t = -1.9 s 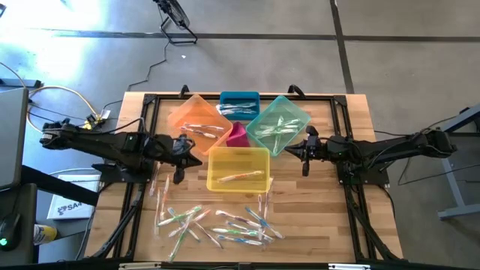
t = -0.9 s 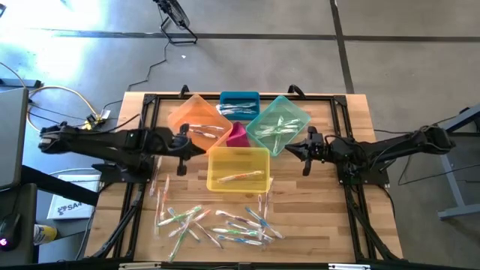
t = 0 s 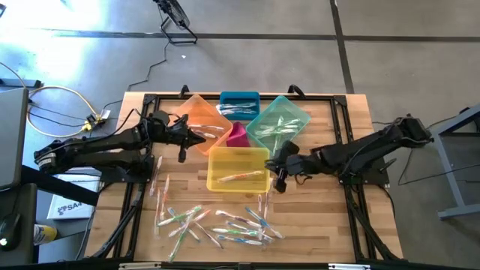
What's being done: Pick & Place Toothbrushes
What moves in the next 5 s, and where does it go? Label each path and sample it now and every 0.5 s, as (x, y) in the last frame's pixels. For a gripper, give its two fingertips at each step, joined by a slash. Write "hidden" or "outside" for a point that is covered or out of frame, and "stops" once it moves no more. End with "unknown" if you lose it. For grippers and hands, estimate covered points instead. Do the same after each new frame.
robot's right gripper: (266, 168)/(266, 167) (267, 193)/(267, 193) (274, 217)/(274, 217) (276, 220)/(276, 220) (275, 225)/(275, 225) (270, 224)/(272, 221) (268, 225)/(274, 216) (270, 232)/(276, 224) (270, 229)/(274, 223) (272, 227)/(272, 226) (274, 226)/(275, 225)

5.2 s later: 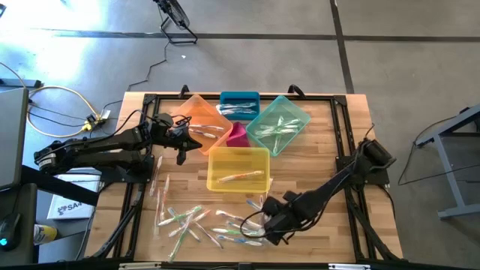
blue wrapped toothbrush: (266, 214) (252, 182) (239, 152) (227, 129) (225, 120) (224, 121) (223, 122) (221, 124) (222, 123) stops
robot's left gripper: (202, 146)/(202, 146) (204, 143)/(204, 143) (207, 138)/(207, 138) (207, 129)/(207, 130) (206, 124)/(206, 128) (207, 116)/(207, 126) (214, 114)/(213, 124) (225, 119)/(224, 129) stops
robot's right gripper: (274, 220)/(275, 220) (259, 179)/(259, 178) (248, 156)/(248, 156) (236, 131)/(236, 131) (231, 124)/(231, 123) stops

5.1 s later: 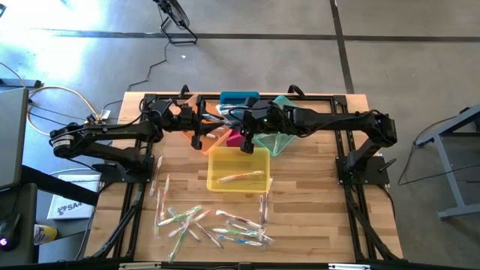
blue wrapped toothbrush: (224, 121) (224, 121) (224, 120) (224, 118) (224, 111) (225, 106) (231, 100) (235, 97) (239, 94) (238, 100) (237, 105)
robot's left gripper: (225, 121)/(224, 125) (225, 120)/(224, 122) (225, 120)/(224, 122) (225, 116)/(225, 119) (226, 108)/(227, 110) (230, 105)/(230, 107) (230, 94)/(231, 96) (238, 84)/(239, 85) (239, 89)/(240, 90) (236, 86)/(241, 91) (235, 85)/(241, 91)
robot's right gripper: (231, 125)/(231, 125) (231, 126)/(231, 125) (231, 129)/(234, 120) (259, 124)/(266, 112) (283, 125)/(283, 125) (277, 134)/(277, 134) (277, 137)/(277, 137) stops

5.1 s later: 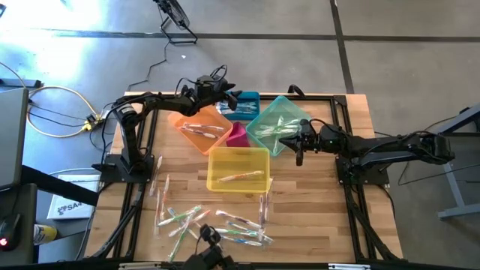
robot's left gripper: (235, 86)/(241, 92) (242, 97)/(244, 99) (233, 105)/(233, 106) (214, 116)/(214, 116) (206, 126)/(206, 126) (204, 132)/(204, 132) stops
robot's right gripper: (279, 140)/(279, 140) (280, 138)/(280, 138) (280, 136)/(280, 136) (279, 134)/(279, 134) (277, 140)/(277, 140) (269, 166)/(269, 166) (275, 196)/(275, 196) (269, 203)/(269, 203) (268, 206)/(268, 206) stops

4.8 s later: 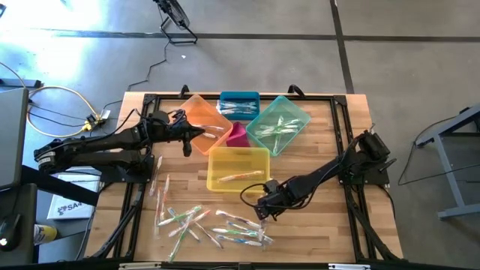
orange-and-white wrapped toothbrush: (268, 200) (268, 200) (268, 200) (268, 200) (268, 200) (274, 199) (286, 189) (287, 170) (280, 142) (270, 125) (256, 118)
robot's right gripper: (270, 211)/(270, 210) (270, 208)/(270, 208) (267, 206)/(272, 205) (264, 208)/(271, 207) (268, 208)/(271, 208) (282, 208)/(282, 208) (289, 198)/(289, 198) (288, 179)/(289, 179) (288, 151)/(289, 151) (272, 132)/(272, 132) (261, 125)/(262, 124)

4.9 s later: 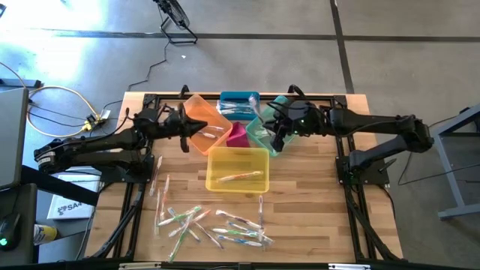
orange-and-white wrapped toothbrush: (260, 116) (240, 124) (231, 129) (230, 128) (229, 127) (229, 127) (229, 125) (228, 124) (220, 111) (212, 105) (208, 111)
robot's left gripper: (208, 123)/(208, 123) (208, 116)/(209, 122) (222, 119)/(221, 125) (229, 123)/(227, 129) (229, 123)/(227, 129) (229, 125)/(227, 131) (231, 126)/(230, 130) (230, 128)/(230, 128) (223, 105)/(223, 105) (211, 101)/(211, 101) (207, 104)/(207, 104)
robot's right gripper: (264, 125)/(264, 125) (245, 129)/(245, 128) (234, 136)/(234, 135) (233, 134)/(234, 134) (235, 131)/(235, 131) (235, 132)/(235, 131) (235, 132)/(236, 132) (235, 134)/(236, 131) (245, 138)/(250, 125) (248, 143)/(253, 130) (249, 142)/(253, 130)

